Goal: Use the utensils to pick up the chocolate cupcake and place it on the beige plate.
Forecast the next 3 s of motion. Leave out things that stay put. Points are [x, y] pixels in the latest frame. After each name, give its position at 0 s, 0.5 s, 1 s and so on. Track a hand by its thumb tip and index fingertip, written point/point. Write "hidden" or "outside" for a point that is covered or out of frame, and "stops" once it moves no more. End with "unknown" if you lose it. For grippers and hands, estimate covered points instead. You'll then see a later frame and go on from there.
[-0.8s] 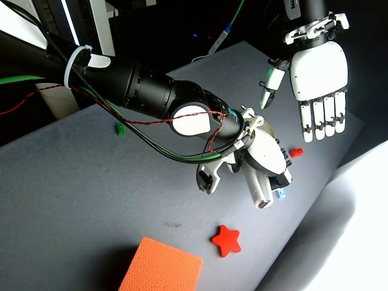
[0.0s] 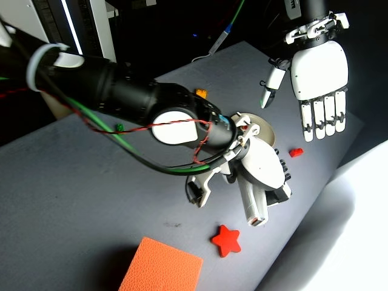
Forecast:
metal tongs: [249, 174] [230, 177] [208, 168] [193, 170] [190, 172] [188, 171] [187, 170]
left robot hand: [236, 152]/[264, 159] [219, 152]/[246, 162] [196, 146]/[221, 155] [182, 147]/[206, 158] [180, 149]/[203, 159] [178, 144]/[211, 157] [176, 141]/[217, 156]

